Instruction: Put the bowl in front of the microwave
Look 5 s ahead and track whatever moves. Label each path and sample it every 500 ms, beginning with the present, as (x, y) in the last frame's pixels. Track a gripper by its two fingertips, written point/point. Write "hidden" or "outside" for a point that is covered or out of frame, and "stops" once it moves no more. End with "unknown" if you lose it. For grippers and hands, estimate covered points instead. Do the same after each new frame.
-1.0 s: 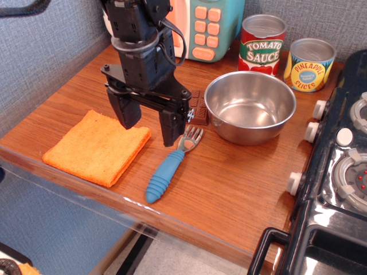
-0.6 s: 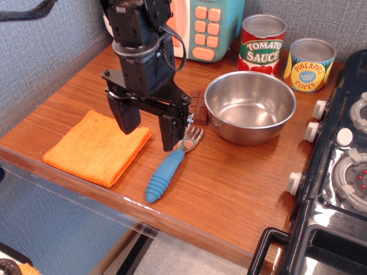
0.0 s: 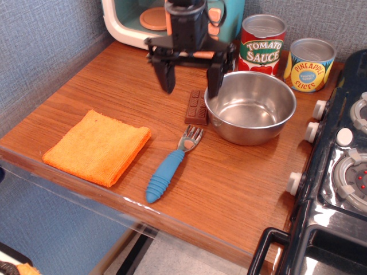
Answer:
stainless steel bowl: (250, 108) (250, 108) (250, 108) (227, 86) (205, 65) (182, 44) (128, 50) (103, 59) (103, 64) (103, 67) (103, 68)
black robot gripper: (169, 93)/(212, 97) (178, 94)/(219, 96) (188, 100)/(219, 103) (170, 82)/(194, 83) (152, 63)/(169, 63) (134, 44)/(143, 42) (84, 50)/(92, 48) (61, 58)/(70, 56) (61, 63)/(71, 61) (46, 40)/(78, 37) (60, 49)/(98, 49)

